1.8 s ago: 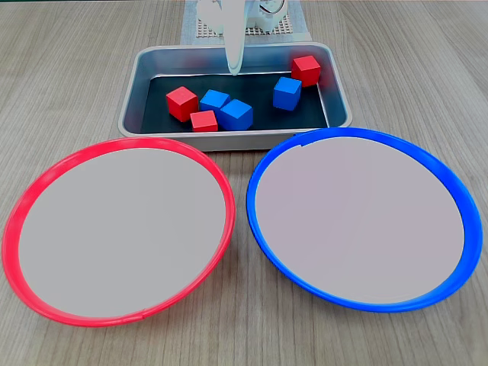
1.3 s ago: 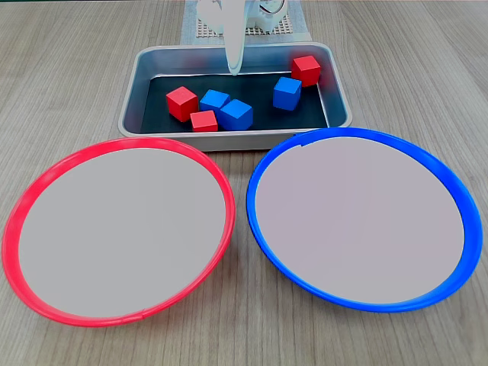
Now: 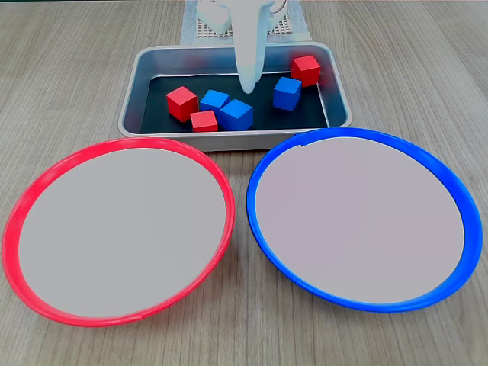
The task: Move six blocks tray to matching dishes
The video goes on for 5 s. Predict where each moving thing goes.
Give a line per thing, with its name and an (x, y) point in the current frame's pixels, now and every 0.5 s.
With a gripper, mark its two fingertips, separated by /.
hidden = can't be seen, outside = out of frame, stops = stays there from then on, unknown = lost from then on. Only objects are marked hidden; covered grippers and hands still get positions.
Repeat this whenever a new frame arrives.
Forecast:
blue cube: (236, 116) (237, 116) (241, 114) (313, 106) (355, 145) (344, 242) (344, 242) (344, 242) (344, 242) (336, 253) (330, 258)
blue cube: (287, 94) (287, 94) (287, 94) (287, 94) (287, 94) (287, 94) (287, 94) (279, 93) (299, 79) (350, 170) (373, 239)
white robot gripper: (248, 93)/(256, 82) (223, 127)/(242, 101) (233, 128)/(249, 106) (319, 117)/(309, 96) (365, 114)/(342, 100) (331, 111)/(309, 102) (310, 74)/(266, 54) (297, 92)/(263, 83) (314, 81)/(283, 74) (367, 117)/(322, 110) (302, 97)/(270, 89)

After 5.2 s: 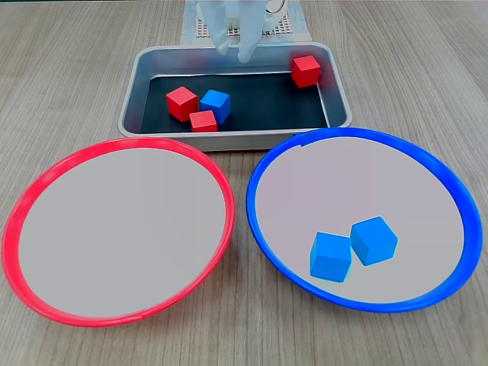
blue cube: (374, 241) (374, 241) (374, 241) (374, 241) (372, 240) (363, 233) (358, 229) stops
blue cube: (215, 107) (215, 107) (223, 92) (283, 57) (330, 143) (361, 216) (380, 259) stops
red cube: (204, 125) (204, 125) (204, 125) (204, 125) (204, 125) (204, 125) (204, 125) (206, 118) (205, 107) (150, 199) (117, 253)
red cube: (182, 104) (182, 104) (173, 111) stops
white robot gripper: (243, 63)/(224, 55) (246, 100)/(210, 89) (235, 103)/(207, 95) (290, 70)/(265, 58) (317, 132)/(291, 122) (261, 105)/(239, 90) (227, 114)/(203, 92) (214, 128)/(198, 107) (208, 104)/(198, 85) (162, 121)/(167, 112) (133, 121)/(156, 114)

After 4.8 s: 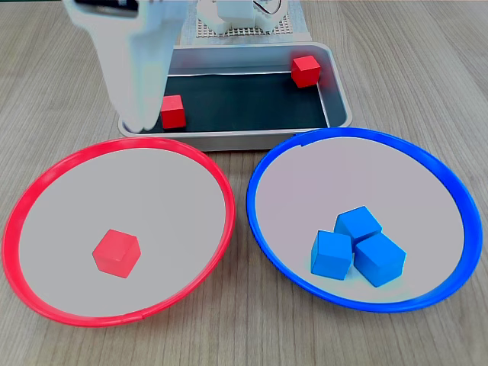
red cube: (172, 112) (172, 112) (172, 112) (172, 112) (184, 111) (212, 93) (160, 119) (139, 159) (152, 199) (165, 239) (165, 239)
white robot gripper: (135, 132)/(149, 128) (131, 104)/(167, 93) (129, 93)/(179, 79) (139, 107)/(187, 94) (164, 115)/(194, 100) (192, 103)/(214, 83) (129, 124)/(159, 108) (139, 124)/(161, 108) (213, 103)/(215, 85) (286, 82)/(268, 62) (302, 85)/(280, 63)

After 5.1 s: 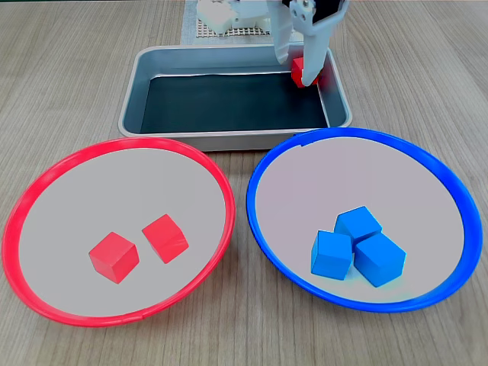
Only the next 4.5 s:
red cube: (306, 72) (306, 72) (251, 90) (196, 108) (151, 134) (146, 194) (141, 255) (140, 267) stops
white robot gripper: (306, 85)/(282, 63) (308, 91)/(289, 69) (250, 106)/(241, 84) (192, 121)/(192, 100) (154, 126)/(161, 108) (197, 90)/(201, 82) (239, 55)/(241, 56) (245, 55)/(246, 59) (241, 65)/(242, 69) (239, 70)/(240, 75)

